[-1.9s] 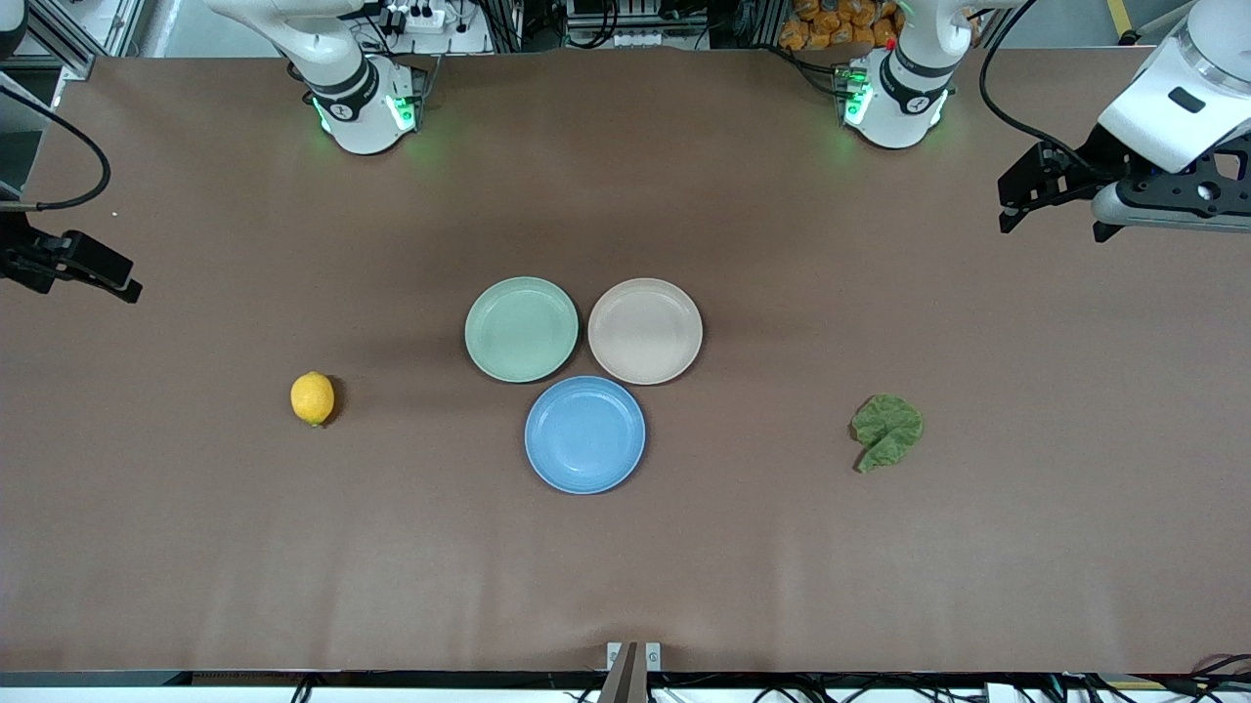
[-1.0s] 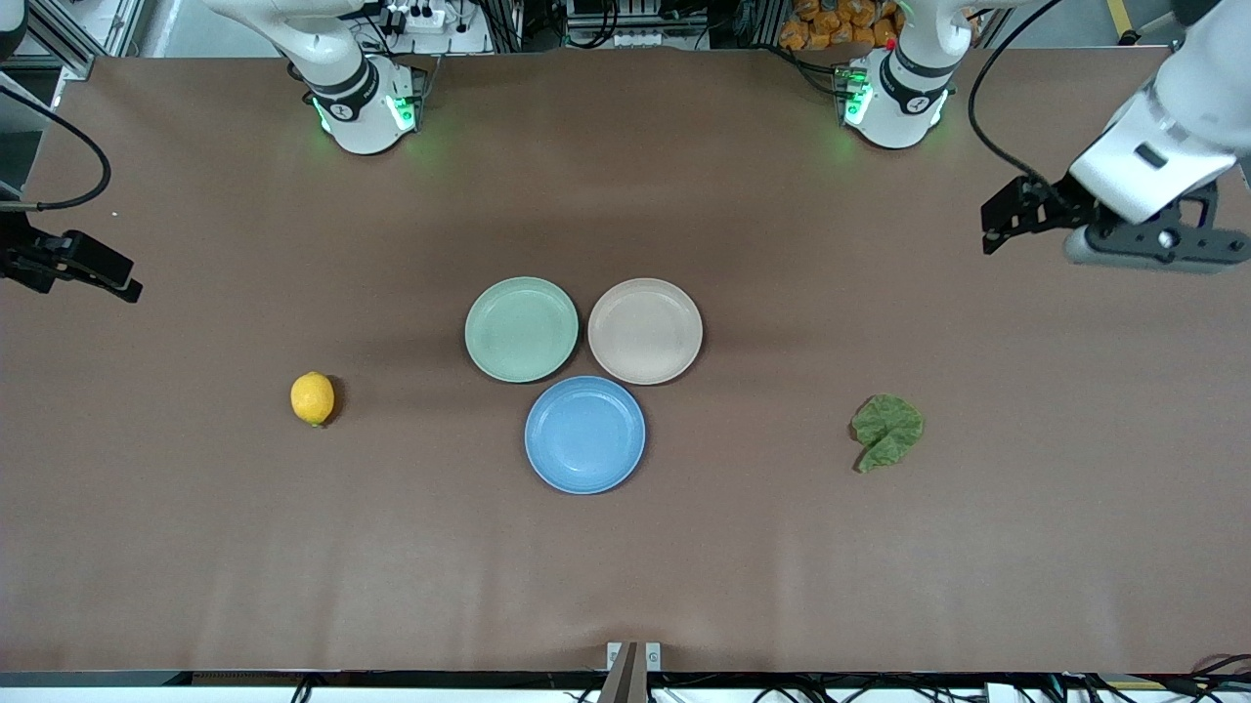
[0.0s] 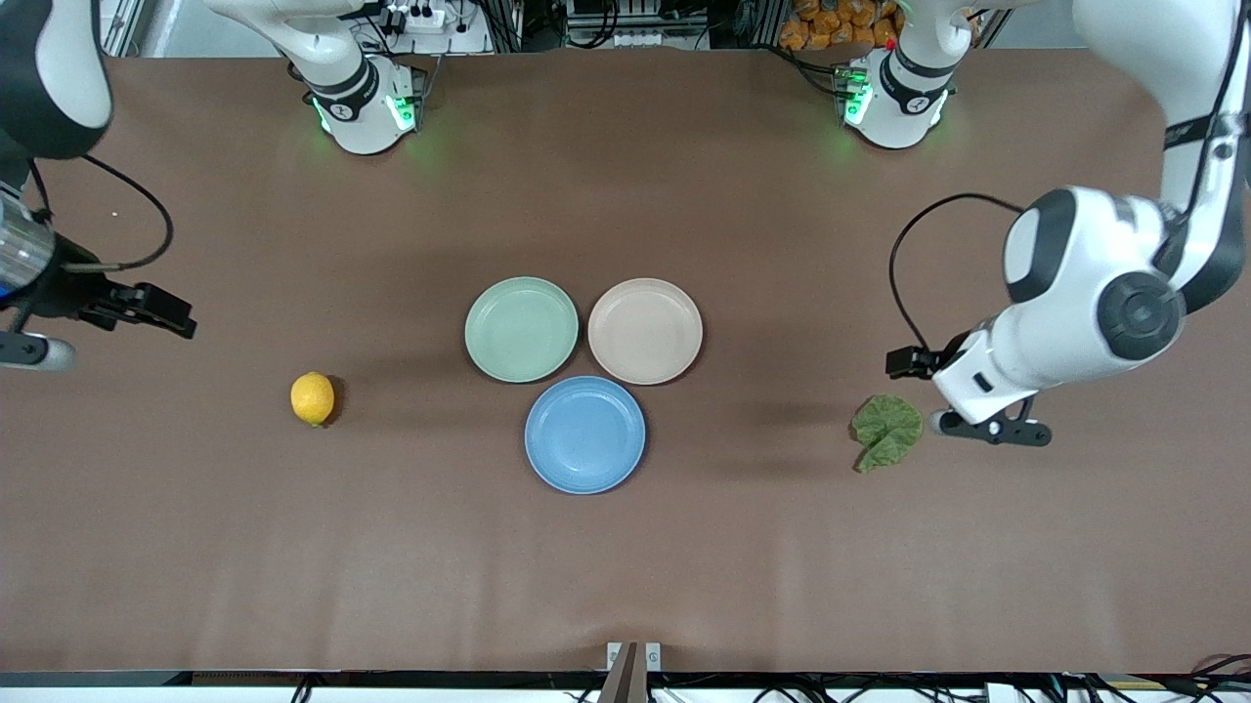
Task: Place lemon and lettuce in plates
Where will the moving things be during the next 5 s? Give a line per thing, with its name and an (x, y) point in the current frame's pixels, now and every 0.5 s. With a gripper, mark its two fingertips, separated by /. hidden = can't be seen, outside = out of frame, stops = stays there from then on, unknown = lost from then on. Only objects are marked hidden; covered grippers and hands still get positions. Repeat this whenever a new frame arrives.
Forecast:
yellow lemon: (313, 398) (313, 398) (313, 398) (313, 400) (314, 403) (328, 406) (352, 410) (375, 413) (462, 420) (526, 432) (572, 440)
robot's left gripper: (895, 375)/(957, 383) (883, 399)/(941, 408) (872, 404)/(928, 413) (866, 421)/(919, 431) (858, 428)/(910, 437) (864, 434)/(898, 441) (887, 447)/(889, 447) (884, 453)/(886, 453) (856, 422)/(858, 422) (806, 376)/(807, 376) (741, 341)/(743, 341)
robot's right gripper: (119, 324)/(191, 331) (191, 356)/(255, 359) (248, 372)/(305, 373) (275, 391)/(327, 390) (296, 398)/(344, 397) (300, 398)/(333, 398) (305, 402)/(338, 401) (343, 410)/(378, 409) (448, 413)/(483, 415) (514, 422)/(549, 426) (567, 431)/(600, 433)

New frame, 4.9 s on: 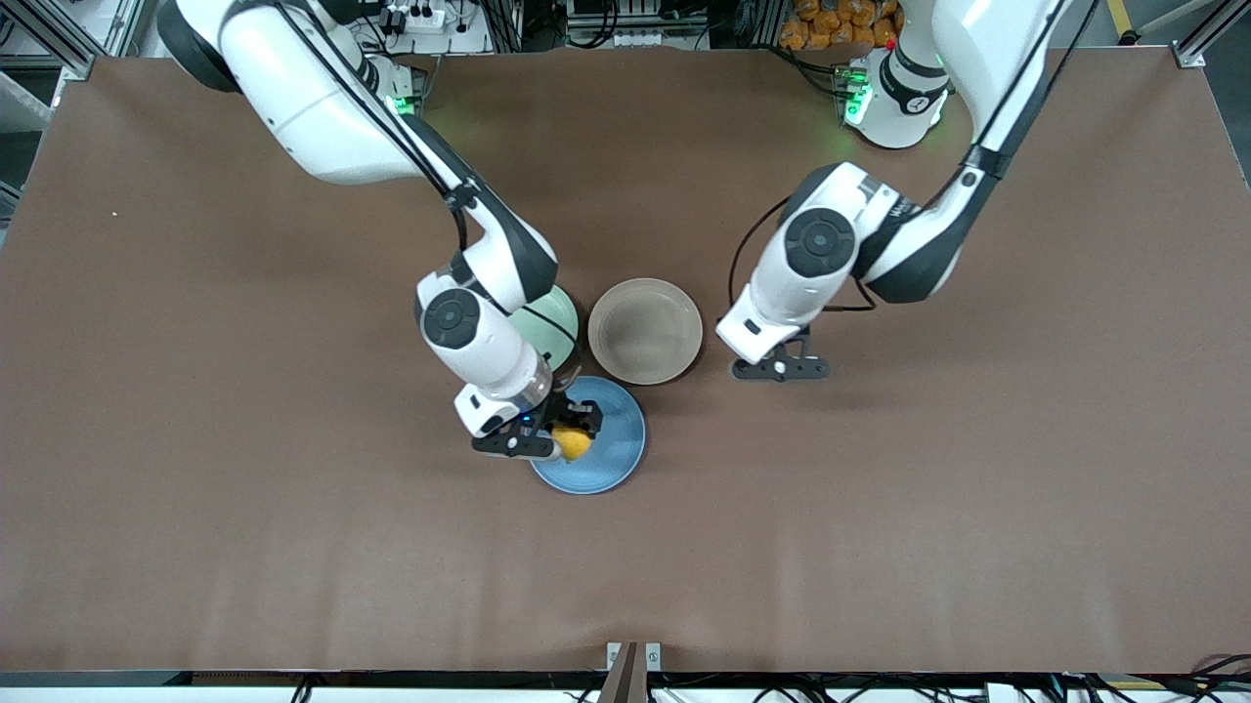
robot's left gripper: (748, 345)/(751, 345) (712, 324)/(715, 324) (670, 309)/(672, 309) (643, 302)/(655, 301) (627, 315)/(675, 312) (699, 381)/(753, 370) (782, 435)/(839, 422) (859, 453)/(918, 440) (901, 421)/(959, 407) (890, 348)/(949, 338) (953, 332)/(1015, 321)
robot's right gripper: (559, 432)/(593, 434) (580, 431)/(613, 432) (558, 438)/(606, 443) (526, 432)/(578, 442) (433, 426)/(491, 431) (308, 407)/(372, 407) (216, 385)/(283, 378) (137, 346)/(210, 339) (82, 291)/(162, 291) (41, 276)/(123, 287) (34, 275)/(116, 287)

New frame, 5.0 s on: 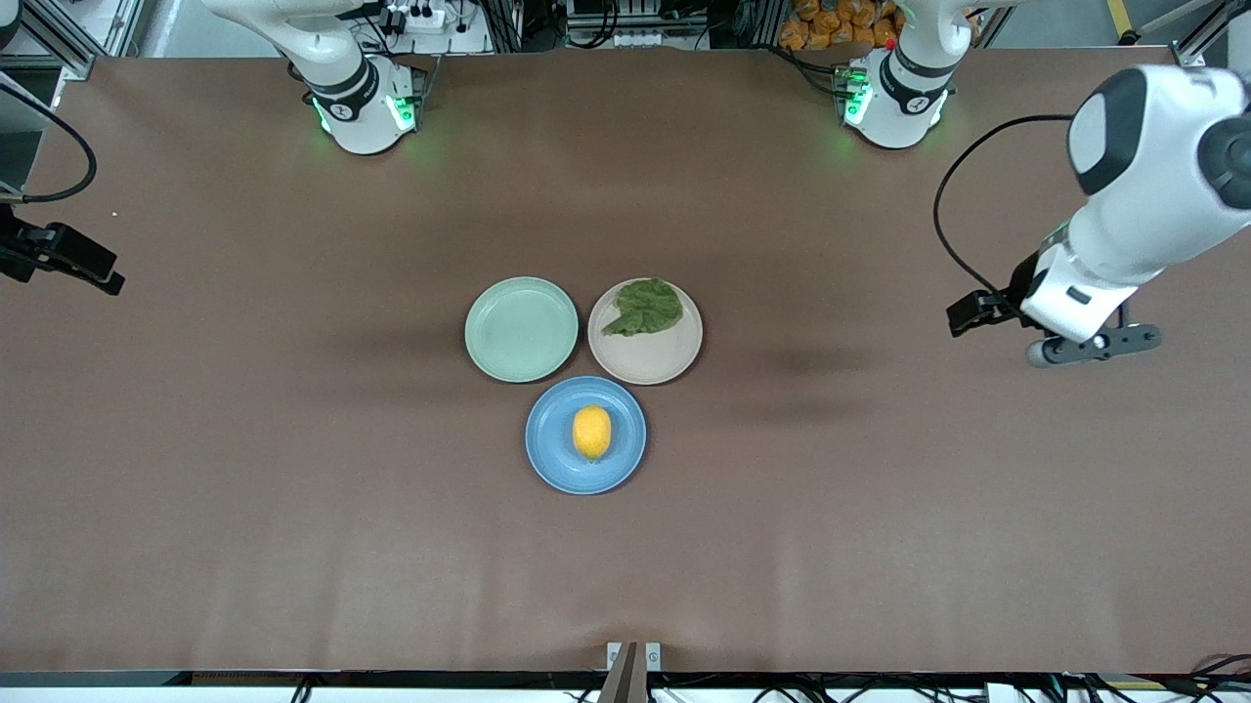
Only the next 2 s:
robot's left gripper: (954, 332)/(1017, 322) (963, 317)/(1036, 318) (993, 255)/(1076, 262) (1017, 222)/(1105, 231) (1025, 205)/(1113, 213)

